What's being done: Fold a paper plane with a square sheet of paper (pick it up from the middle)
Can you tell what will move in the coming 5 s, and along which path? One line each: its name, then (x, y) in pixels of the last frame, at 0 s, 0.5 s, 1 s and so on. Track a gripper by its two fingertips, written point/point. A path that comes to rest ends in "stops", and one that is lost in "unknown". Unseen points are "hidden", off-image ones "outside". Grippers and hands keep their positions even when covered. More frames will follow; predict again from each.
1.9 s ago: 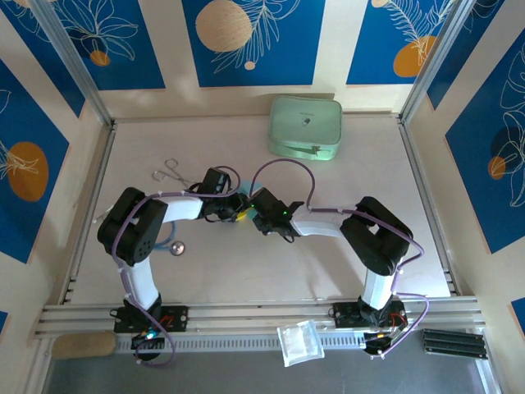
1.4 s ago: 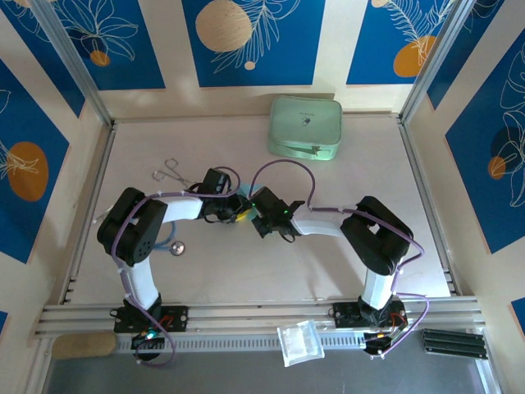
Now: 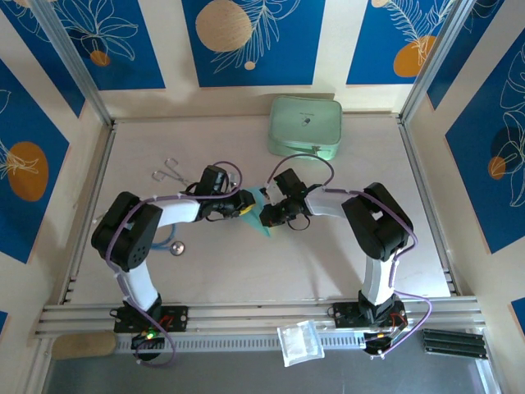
robot's left gripper: (252, 207)/(256, 203) (258, 207)/(261, 205) (259, 206)/(262, 204) (261, 207)/(264, 205) (262, 207)/(264, 205) (262, 207)/(265, 205) (262, 206)/(265, 204) (261, 202)/(264, 200) (264, 208)/(266, 206) stops
robot's right gripper: (263, 222)/(263, 221) (263, 222)/(265, 221) (264, 222)/(264, 222) (263, 222)/(265, 222) (264, 221)/(266, 221) (266, 223)/(268, 223) (266, 225)/(267, 225) (270, 227)/(271, 227) stops

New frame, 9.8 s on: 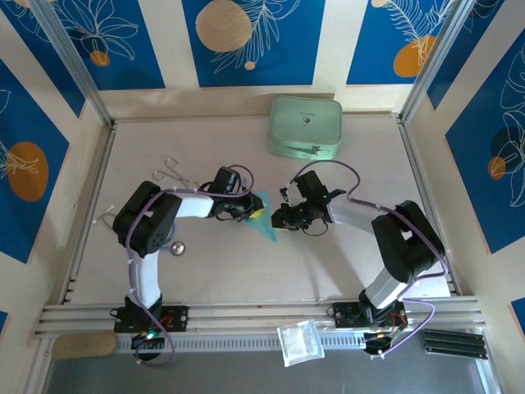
robot's right gripper: (272, 225)/(275, 226) (269, 230)/(271, 231) (270, 237)/(271, 238) (270, 239)/(271, 239) (270, 236)/(272, 236) (270, 239)/(272, 240) (271, 240)/(273, 240) (271, 224)/(274, 225) (268, 224)/(269, 225) (269, 227)/(270, 228) (271, 228)/(272, 228)

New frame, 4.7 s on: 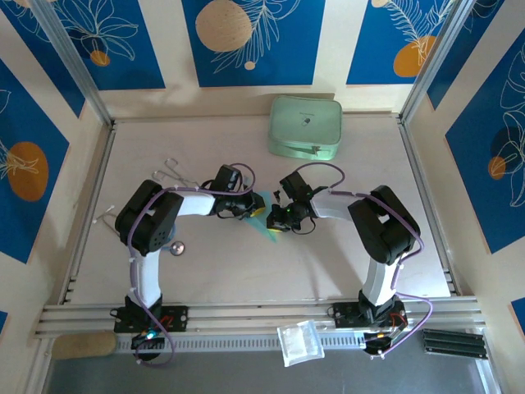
robot's left gripper: (262, 209)/(265, 207) (258, 204)/(261, 202) (255, 200)/(258, 199) (246, 189)/(249, 188) (243, 177)/(245, 176) (257, 200)/(258, 199) stops
robot's right gripper: (269, 228)/(270, 228) (271, 228)/(272, 229) (272, 227)/(272, 227) (273, 225)/(274, 225) (273, 225)/(274, 225) (273, 226)/(275, 226) (270, 220)/(270, 220) (261, 216)/(261, 216) (264, 219)/(264, 219) (278, 234)/(278, 234) (265, 208)/(265, 208)

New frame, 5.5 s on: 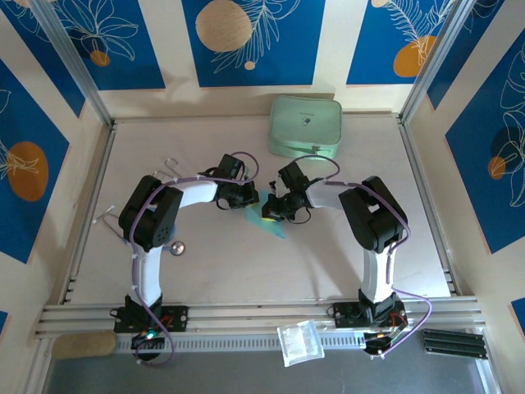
light blue folded paper: (264, 211) (264, 211) (264, 210) (264, 210) (264, 210) (264, 210) (263, 210) (261, 204) (259, 198) (258, 191) (259, 188)
robot's left gripper: (256, 202)/(257, 202) (257, 202)/(257, 202) (257, 201)/(258, 201) (258, 201)/(258, 201) (258, 201)/(258, 201) (254, 188)/(264, 183) (230, 204)/(243, 194) (232, 203)/(245, 192) (246, 194)/(256, 183) (261, 192)/(265, 187) (264, 188)/(265, 186)
robot's right gripper: (264, 217)/(264, 217) (270, 222)/(270, 223) (267, 215)/(267, 216) (275, 228)/(275, 228) (286, 238)/(286, 239) (280, 209)/(285, 211) (272, 201)/(277, 203) (269, 204)/(269, 204) (268, 185)/(268, 185) stops

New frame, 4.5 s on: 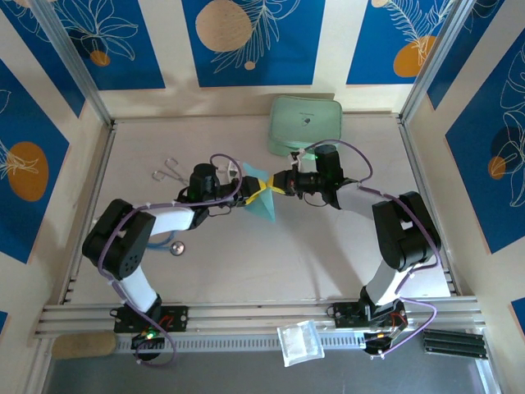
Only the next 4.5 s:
light blue folded paper: (258, 191) (259, 188) (253, 187) (236, 188) (237, 192) (241, 197) (246, 203) (247, 202) (256, 201) (273, 212)
robot's left gripper: (261, 192)/(265, 187) (264, 188)/(265, 186) (261, 189)/(262, 189) (243, 182)/(243, 182) (238, 193)/(238, 193) (242, 200)/(247, 204) (267, 206)/(278, 207) (234, 211)/(244, 208) (243, 210)/(252, 209) (262, 219)/(267, 219)
robot's right gripper: (268, 183)/(268, 183) (270, 183)/(270, 184) (285, 176)/(292, 181) (314, 180)/(325, 185) (322, 183)/(332, 188) (321, 184)/(331, 190) (319, 186)/(329, 192) (313, 190)/(323, 196) (309, 193)/(319, 199) (285, 207)/(289, 210)

